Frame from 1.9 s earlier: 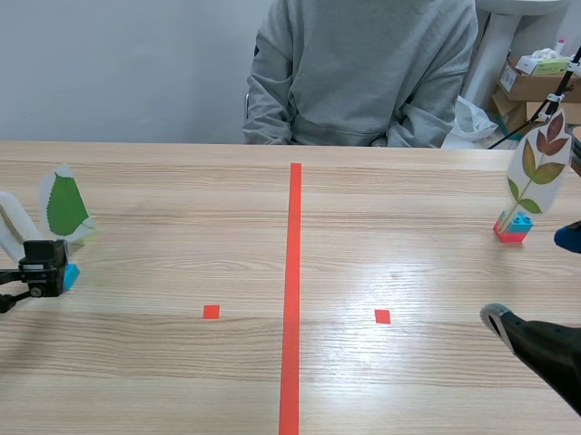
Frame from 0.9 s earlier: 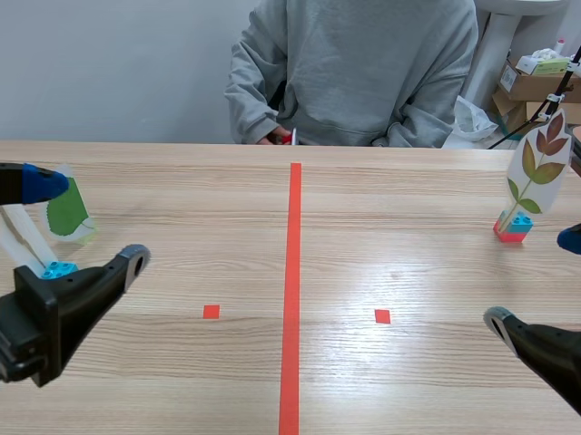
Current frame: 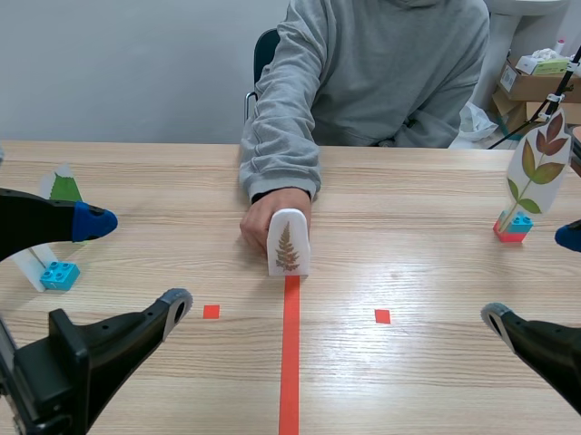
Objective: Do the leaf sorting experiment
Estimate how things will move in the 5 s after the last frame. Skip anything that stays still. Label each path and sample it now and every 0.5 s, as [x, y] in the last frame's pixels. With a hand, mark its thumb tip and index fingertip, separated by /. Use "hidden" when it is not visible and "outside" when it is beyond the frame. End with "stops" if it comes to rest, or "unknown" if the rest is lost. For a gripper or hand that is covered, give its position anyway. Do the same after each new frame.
person's hand: [301, 243]/[277, 252] [318, 239]/[224, 236] [313, 144]/[301, 150] outside outside outside outside outside outside outside outside
robot's right gripper: [525, 268] [525, 268] [525, 268] [526, 268] [526, 268] [526, 268] [539, 266] [492, 240] [406, 200] [308, 232] [297, 238]

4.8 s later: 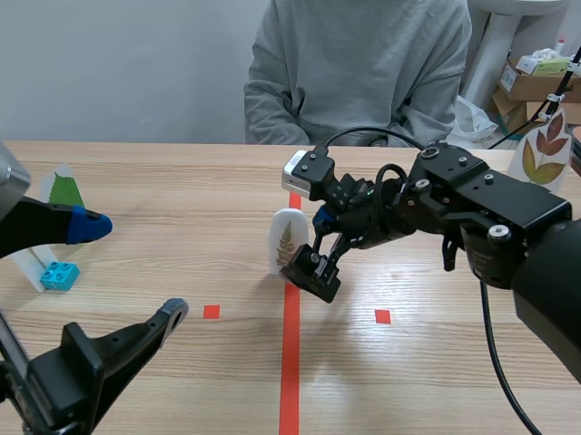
white fern leaf card with red brick base: [289, 242] [289, 242] [290, 241] [291, 237] [375, 236] [521, 248] [551, 247] [566, 247] [564, 254] [566, 260] [565, 260]
robot's right gripper: [299, 240] [292, 232] [292, 232] [292, 230] [378, 214] [533, 244] outside outside outside outside [579, 261]

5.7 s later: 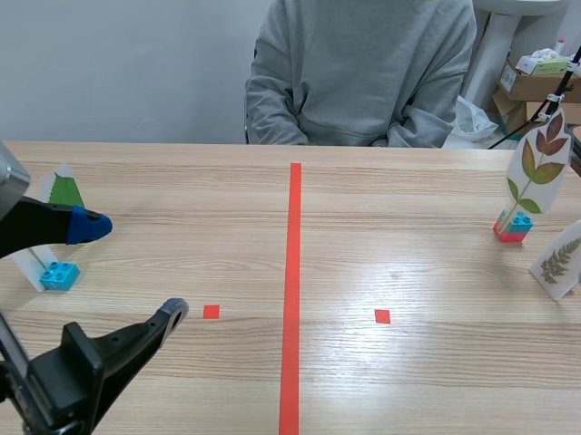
robot's left gripper: [136, 264] [141, 254] [144, 244] [142, 262] stops
robot's right gripper: outside [512, 242] [427, 292] [426, 290] [416, 277] [417, 282] [417, 282] [417, 282] [417, 283] [436, 281] [491, 191]

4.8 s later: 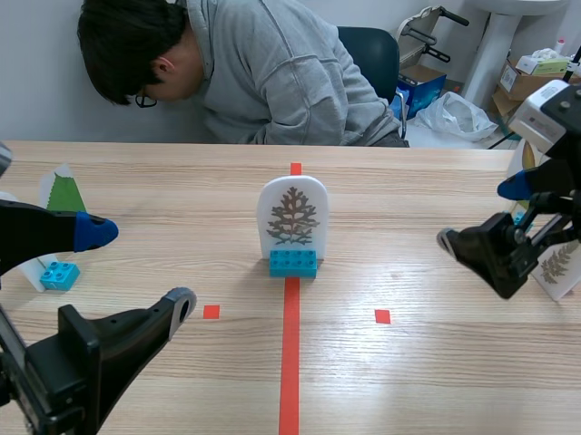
white branching leaf card with blue brick base: [293, 226] [293, 226] [293, 226] [293, 226] [293, 225] [296, 220] [309, 208] [410, 209] [483, 246] [537, 272] [536, 271]
robot's right gripper: [473, 208] [422, 186] [338, 193] [303, 206] [302, 205] [301, 205] [318, 186] [420, 203] [553, 233] [559, 261] [560, 264]

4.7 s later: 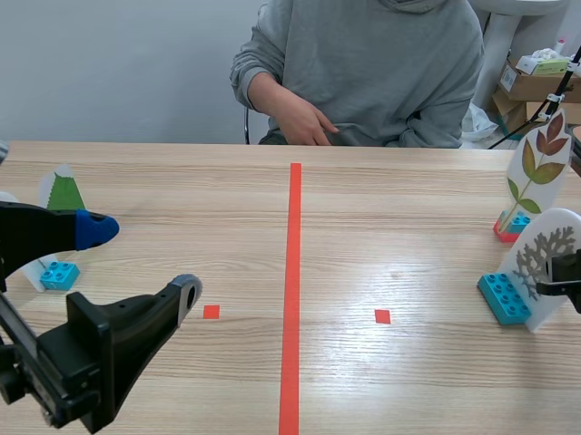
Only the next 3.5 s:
person's hand: [338, 131]/[331, 150] [390, 124]/[398, 124] [416, 125]/[424, 130] [410, 125]/[418, 129] [410, 112]/[424, 115] [390, 120]/[397, 121] outside outside
robot's left gripper: [145, 254] [145, 254] [144, 258] [141, 257] [135, 239] stops
robot's right gripper: [559, 260] [574, 261] outside [442, 262] [413, 273] [411, 246] [409, 298] [442, 297]

